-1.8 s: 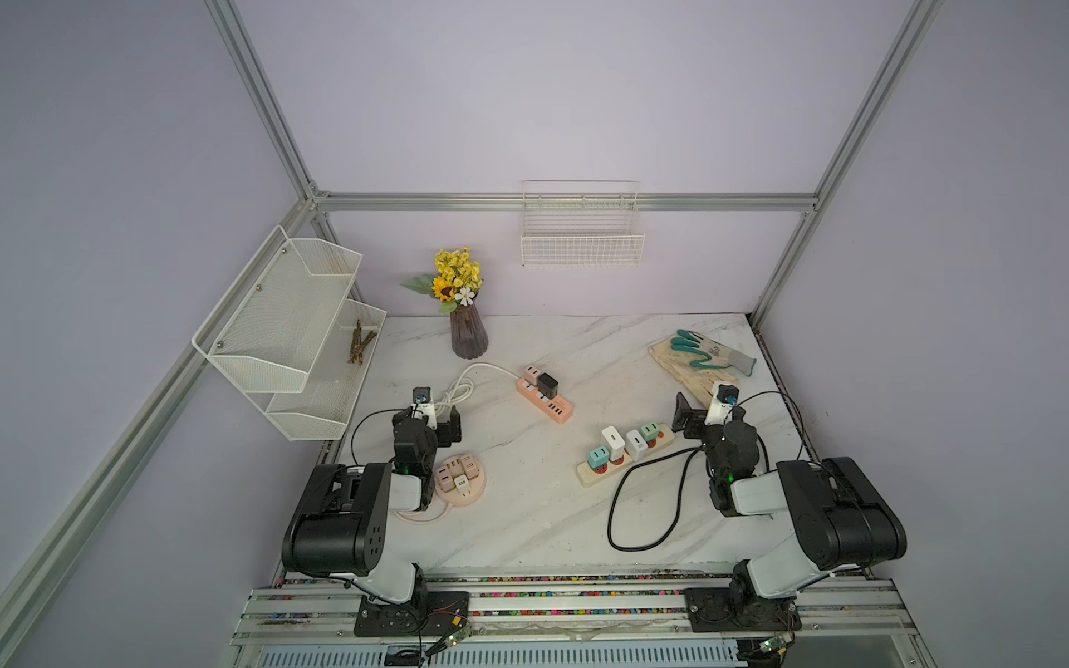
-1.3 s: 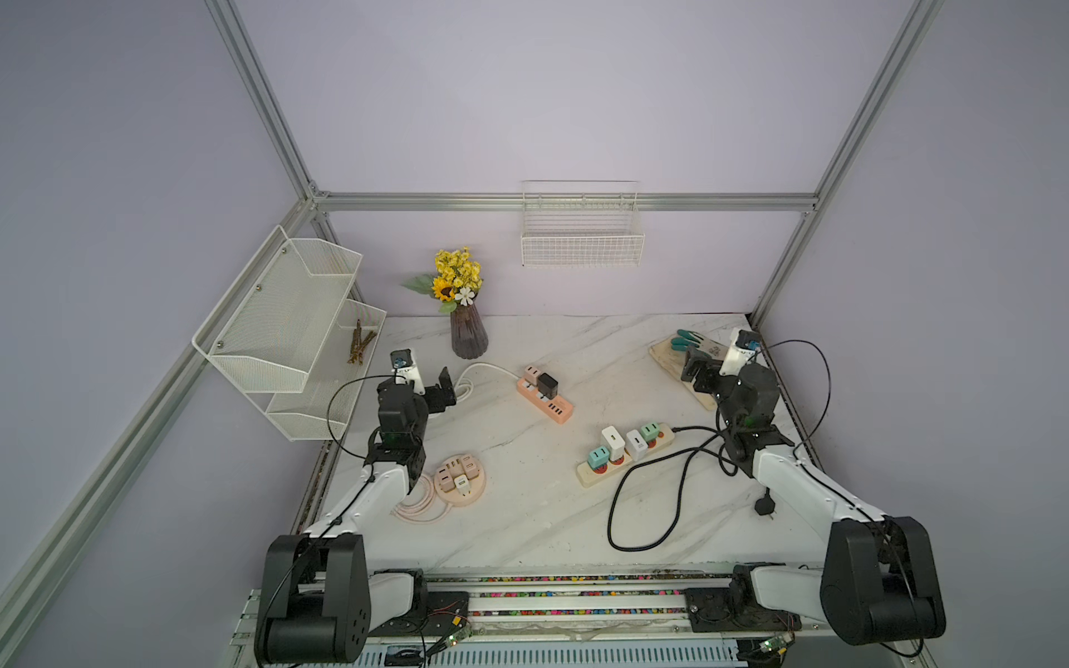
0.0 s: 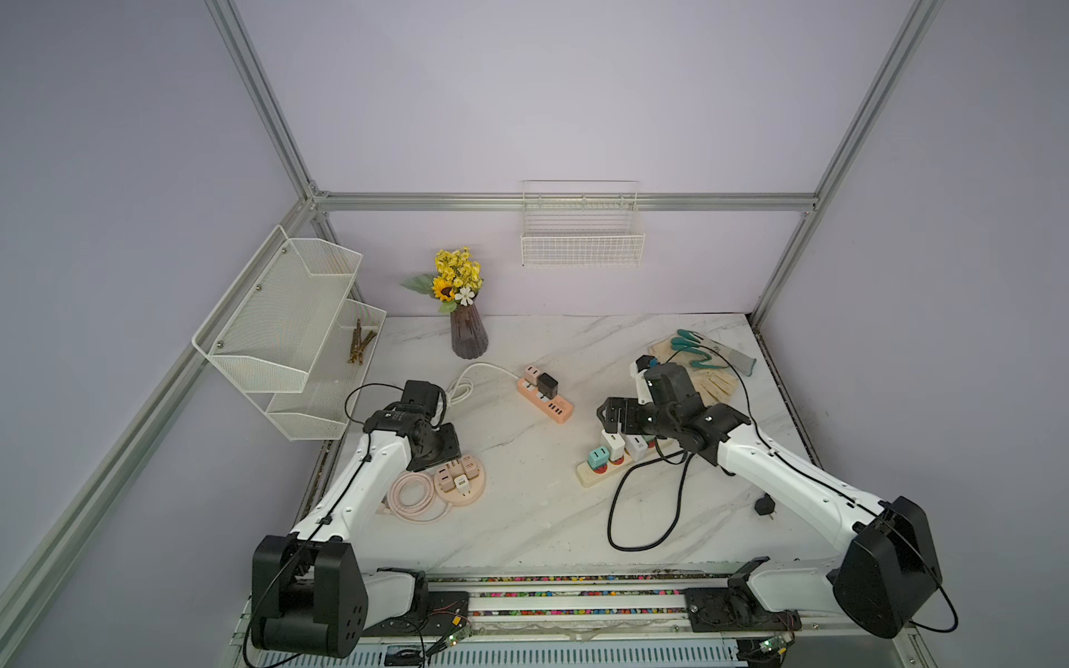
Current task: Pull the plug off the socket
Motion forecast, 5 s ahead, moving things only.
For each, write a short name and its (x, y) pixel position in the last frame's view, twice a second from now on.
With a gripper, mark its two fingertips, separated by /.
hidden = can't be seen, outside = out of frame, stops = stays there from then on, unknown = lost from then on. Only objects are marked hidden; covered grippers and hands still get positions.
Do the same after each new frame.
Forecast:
round pink socket: (461, 481) (461, 481) (465, 476) (476, 463) (486, 451) (493, 453) stops
pink plug adapter: (444, 479) (444, 479) (448, 475) (458, 465) (468, 454) (473, 453) stops
pink plug adapter: (469, 466) (469, 466) (473, 461) (481, 450) (489, 439) (494, 440) stops
small white plug adapter: (463, 484) (463, 484) (466, 479) (474, 467) (483, 454) (487, 457) stops
robot's left gripper: (434, 457)/(456, 450) (438, 469)/(456, 464) (438, 478)/(454, 473) (447, 469)/(457, 466) (464, 448)/(473, 443) (472, 453)/(481, 448) stops
robot's right gripper: (599, 412)/(636, 414) (590, 421)/(629, 419) (584, 429)/(623, 427) (540, 442)/(573, 441) (501, 477)/(522, 475) (497, 469)/(510, 473) (503, 467)/(515, 472) stops

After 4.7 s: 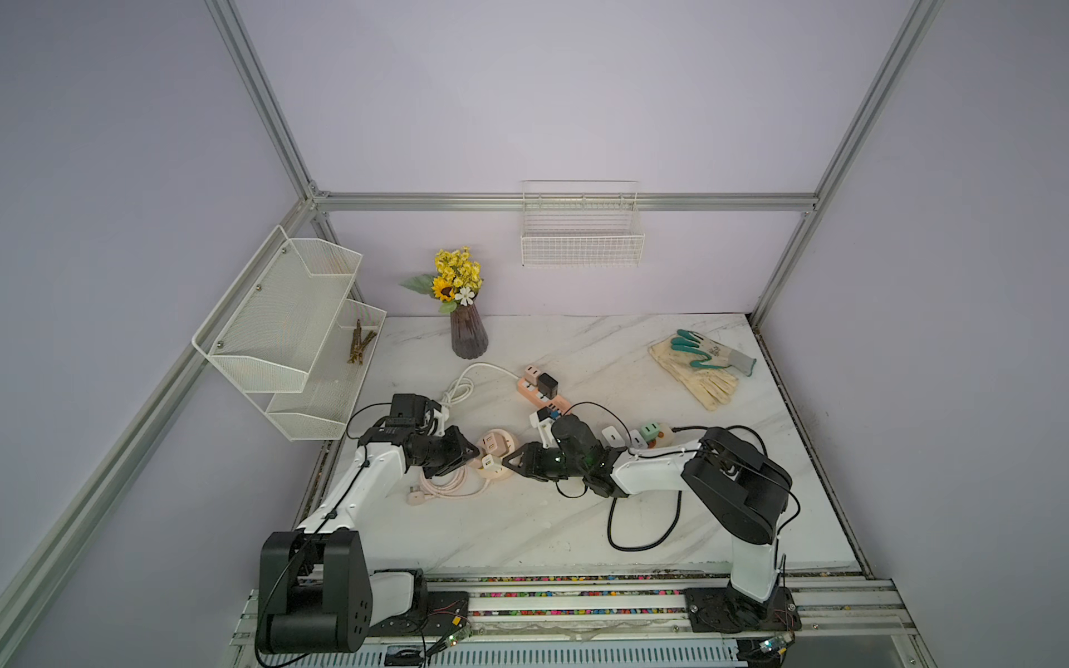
pink plug adapter: (474, 456) (476, 460) (475, 460) (472, 458) (470, 460) (470, 460) (468, 455) (464, 433) (465, 423) (468, 429) hidden
robot's left gripper: (470, 457)/(478, 452) (471, 460)/(479, 455) (471, 461)/(478, 456) (469, 460)/(477, 456) (464, 455)/(473, 450) (466, 460)/(474, 455) (464, 460)/(472, 454) (449, 427)/(457, 421) (457, 428)/(467, 415) (450, 427)/(468, 413) (482, 430)/(499, 421)

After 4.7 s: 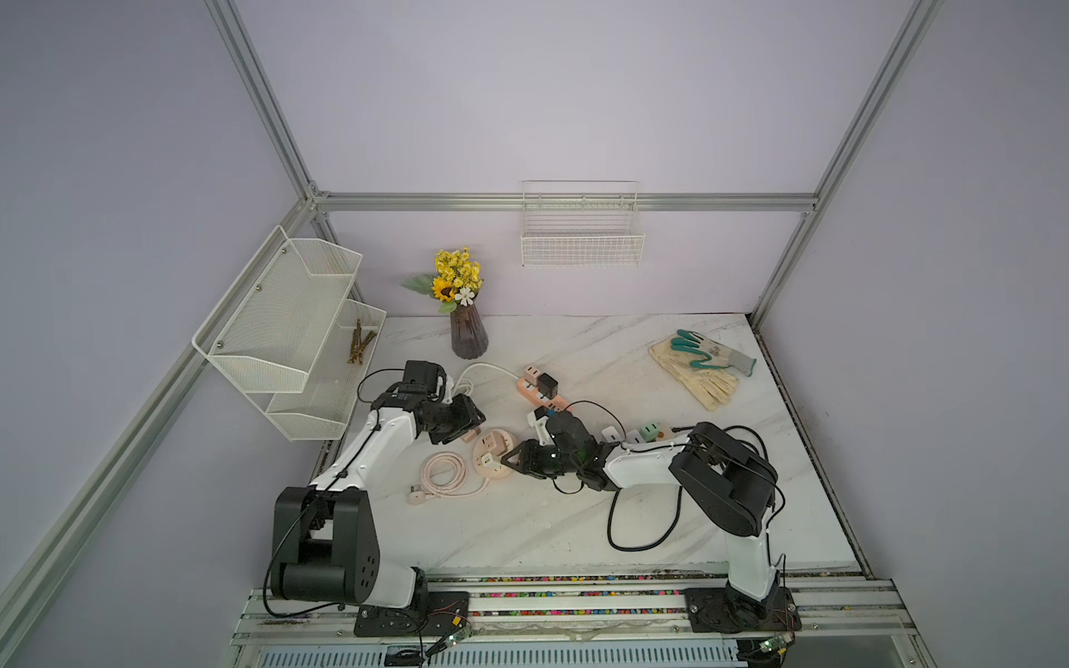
pink plug adapter: (494, 441) (494, 441) (493, 442) (491, 443) (489, 444) (481, 436) (468, 429) (438, 434) (436, 434) (434, 434) hidden
robot's left gripper: (469, 428)/(484, 418) (481, 436)/(501, 426) (488, 447)/(501, 440) (491, 445)/(499, 440) (484, 444)/(492, 439) (476, 434)/(484, 429) (462, 427)/(470, 422) (433, 437)/(439, 429) (425, 438)/(435, 424) (426, 432)/(440, 417) (468, 459)/(488, 448)

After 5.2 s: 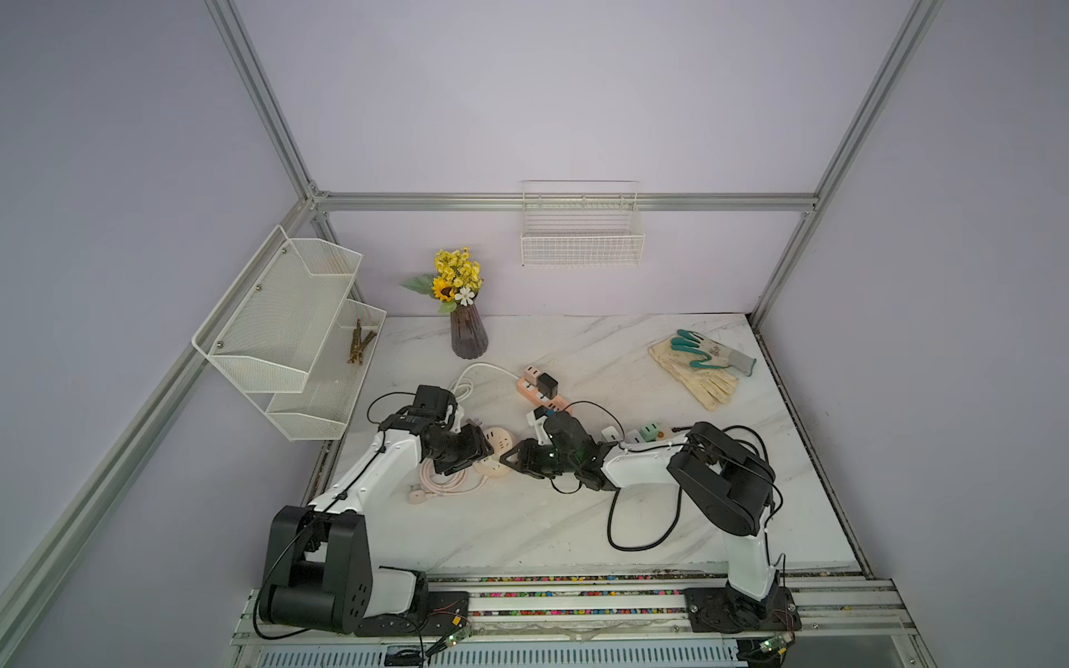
small white plug adapter: (486, 459) (486, 459) (484, 459) (482, 458) (479, 458) (489, 481) (504, 488) (520, 491) stops
robot's left gripper: (473, 462)/(493, 451) (488, 464)/(496, 459) (486, 465)/(494, 460) (476, 452)/(484, 447) (477, 460)/(485, 456) (482, 485)/(490, 480) (506, 505)/(514, 501) (498, 505)/(516, 496) (535, 444)/(548, 446) (593, 433)/(601, 445) (595, 438)/(605, 458)
robot's right gripper: (504, 460)/(512, 463) (504, 460)/(512, 463) (503, 462)/(512, 464) (505, 459)/(514, 462) (503, 456)/(513, 460) (506, 456)/(525, 464) (523, 431)/(546, 433) (557, 422)/(586, 421) (612, 406)/(639, 405) (609, 415)/(629, 414) (606, 426)/(624, 424)

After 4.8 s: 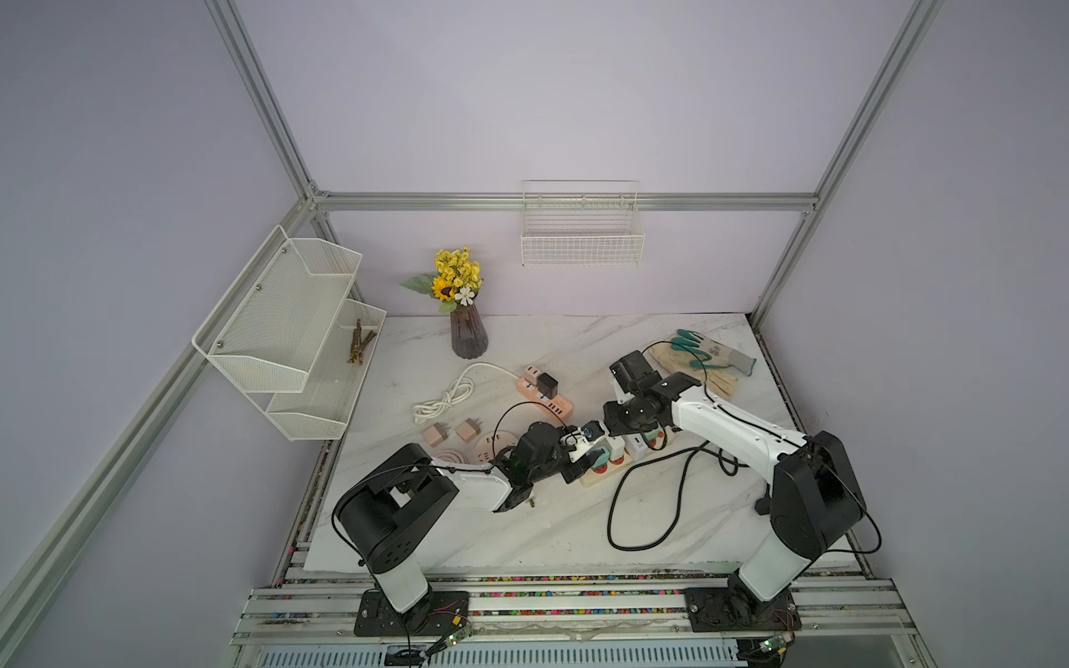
robot's left gripper: (593, 434)/(603, 452) (594, 440)/(603, 458) (595, 448)/(603, 463) (598, 451)/(602, 460) (597, 451)/(602, 460) (598, 451)/(603, 460) (597, 450)/(602, 460) (596, 454)/(600, 464) (591, 456)/(597, 465) stops
robot's right gripper: (606, 426)/(625, 424) (611, 427)/(630, 426) (612, 428)/(631, 427) (605, 435)/(621, 433) (605, 433)/(622, 431) (602, 435)/(623, 432) (607, 441)/(618, 439) (605, 446)/(618, 443) (603, 449)/(616, 446) stops

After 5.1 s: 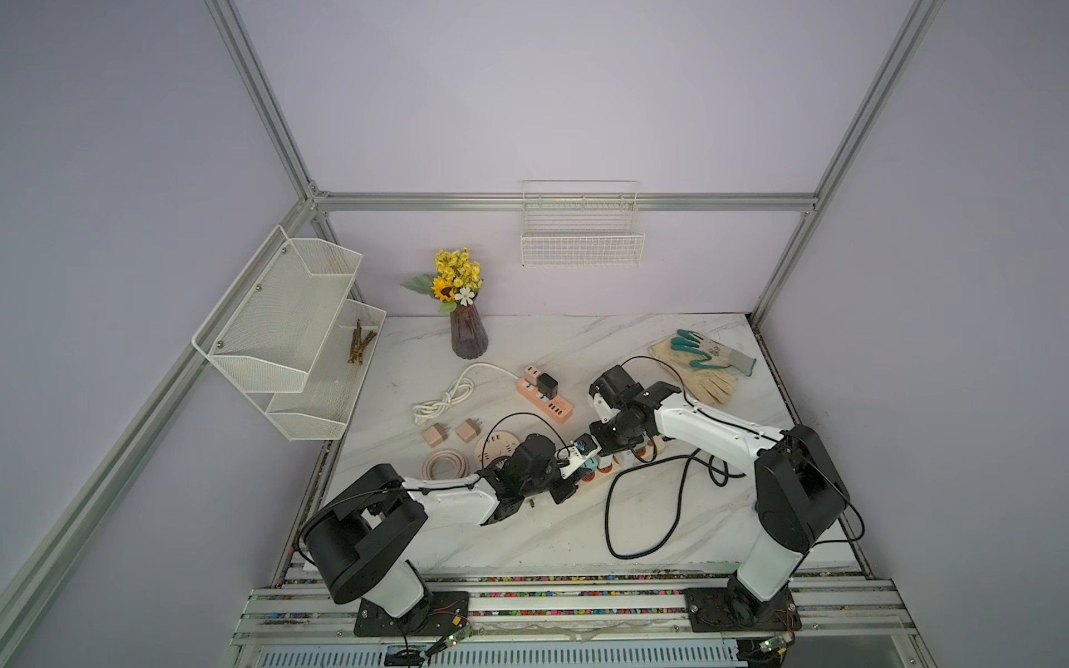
teal plug adapter: (588, 461) (586, 459) (563, 467) (556, 488) stops
robot's left gripper: (586, 462)/(591, 471) (584, 454)/(590, 462) (554, 459)/(561, 463) (548, 483)/(558, 481) (544, 459)/(561, 467) (562, 465)/(580, 489) (567, 468)/(584, 490) (552, 462)/(565, 456) (562, 467)/(571, 455) stops

